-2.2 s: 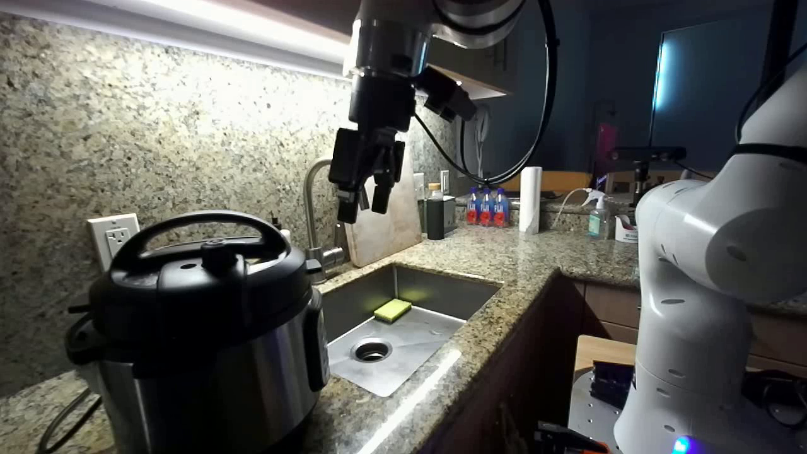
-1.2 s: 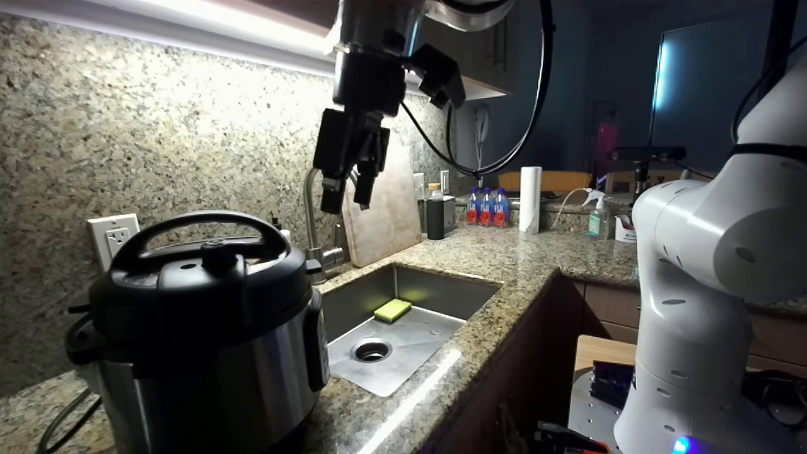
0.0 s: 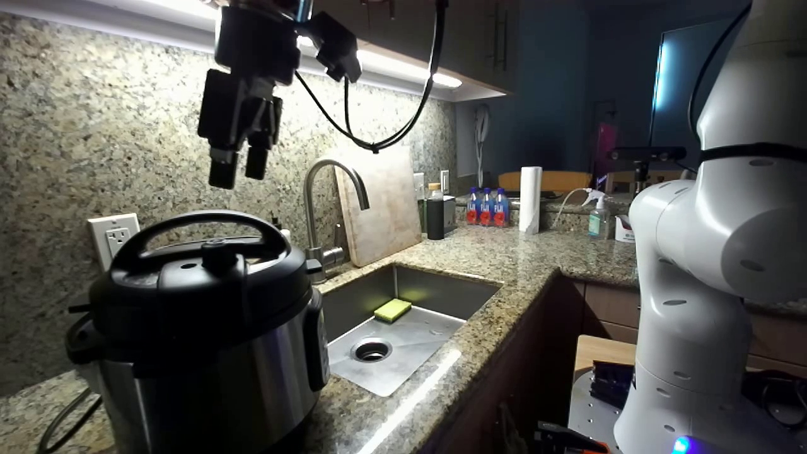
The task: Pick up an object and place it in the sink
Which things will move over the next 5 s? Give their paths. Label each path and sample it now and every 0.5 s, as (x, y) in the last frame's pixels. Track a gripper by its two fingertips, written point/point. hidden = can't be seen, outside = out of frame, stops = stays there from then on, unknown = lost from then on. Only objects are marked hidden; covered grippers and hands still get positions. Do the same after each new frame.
gripper: (255, 180)/(224, 189) (252, 186)/(221, 194) (247, 206)/(222, 218) (246, 226)/(227, 242) (229, 244)/(219, 254) (225, 245)/(220, 251) (221, 237)/(215, 243) (198, 188)/(191, 190) (188, 176)/(183, 177) (195, 181)/(180, 183) (208, 194)/(188, 197)

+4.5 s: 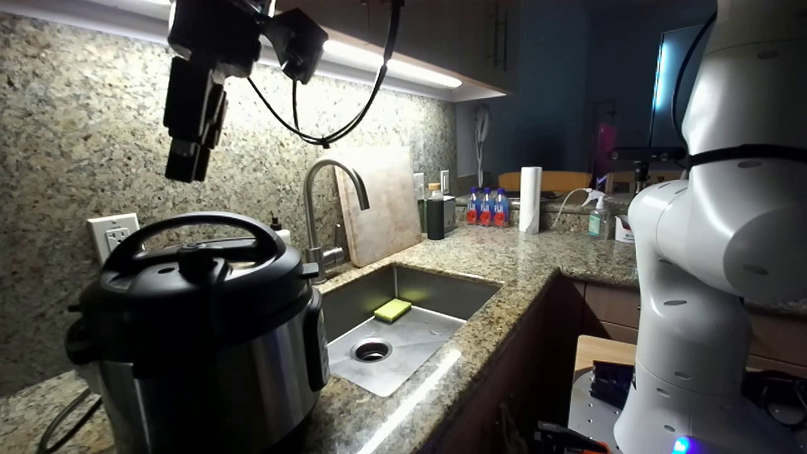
black pressure cooker lid: (194, 289) (194, 289) (194, 289) (194, 289) (194, 288) (191, 284) (187, 273) (184, 259) (186, 240) (193, 218) (218, 206)
gripper: (194, 181)/(180, 183) (207, 192)/(187, 196) (213, 211)/(196, 216) (219, 233)/(209, 239) (219, 234)/(213, 238) (214, 231)/(209, 234) (213, 221)/(207, 224) (211, 206)/(205, 208) (213, 184)/(207, 185) (214, 164)/(207, 164) (234, 160)/(227, 158)

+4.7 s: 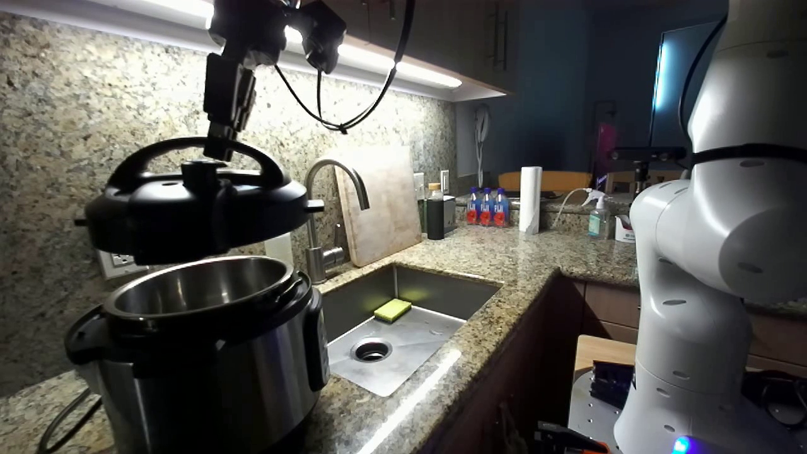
black pressure cooker lid: (197, 208) (236, 204) (276, 199) (315, 196) (351, 198) (379, 207) (396, 220) (398, 237) (392, 253) (383, 261) (381, 267)
gripper: (221, 161)/(215, 160) (247, 160)/(240, 159) (284, 160)/(276, 158) (327, 165)/(319, 163) (361, 169)/(352, 168) (390, 177)/(381, 176) (403, 192)/(394, 191) (405, 210)/(395, 210) (399, 226)/(388, 226) (389, 235)/(377, 235) (388, 239)/(377, 240)

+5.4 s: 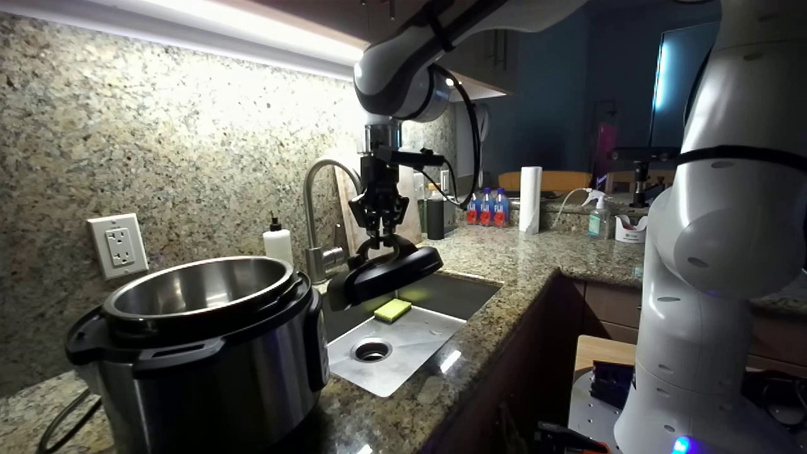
black pressure cooker lid: (382, 274) (373, 287) (369, 300) (370, 310) (373, 316) (376, 321) (378, 324) (381, 324) (384, 322) (385, 318) (386, 314)
gripper: (388, 247)/(377, 249) (378, 258)/(368, 261) (372, 270)/(362, 273) (373, 282)/(364, 285) (378, 291)/(369, 295) stops

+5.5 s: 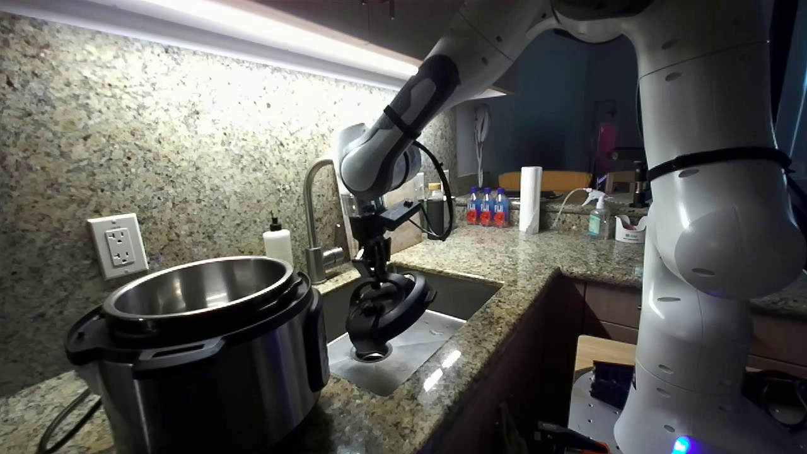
black pressure cooker lid: (387, 310) (389, 305) (390, 302) (390, 301) (390, 306) (388, 327) (386, 344) stops
gripper: (383, 282)/(378, 288) (384, 278)/(380, 284) (384, 276)/(381, 282) (384, 276)/(383, 282) (383, 276)/(384, 282) (377, 269)/(377, 274) (374, 261)/(374, 272) (374, 254)/(374, 272) (374, 256)/(374, 274) (385, 285)/(389, 309) (387, 283)/(391, 307)

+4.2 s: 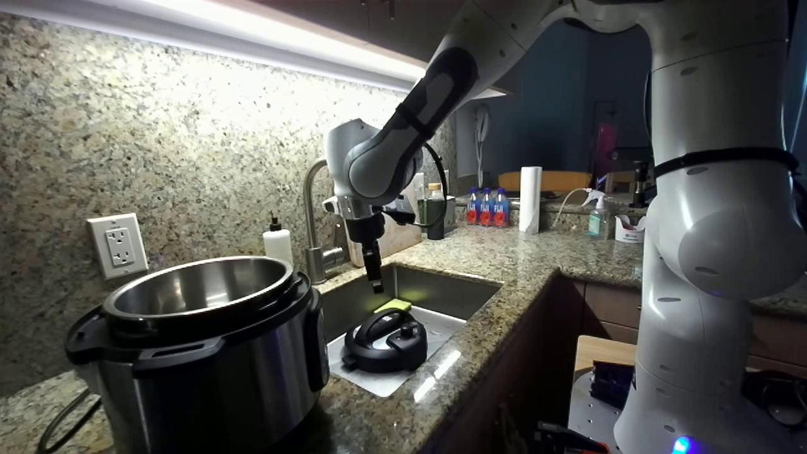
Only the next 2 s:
gripper: (378, 272)/(380, 292) (387, 283)/(390, 307) stops

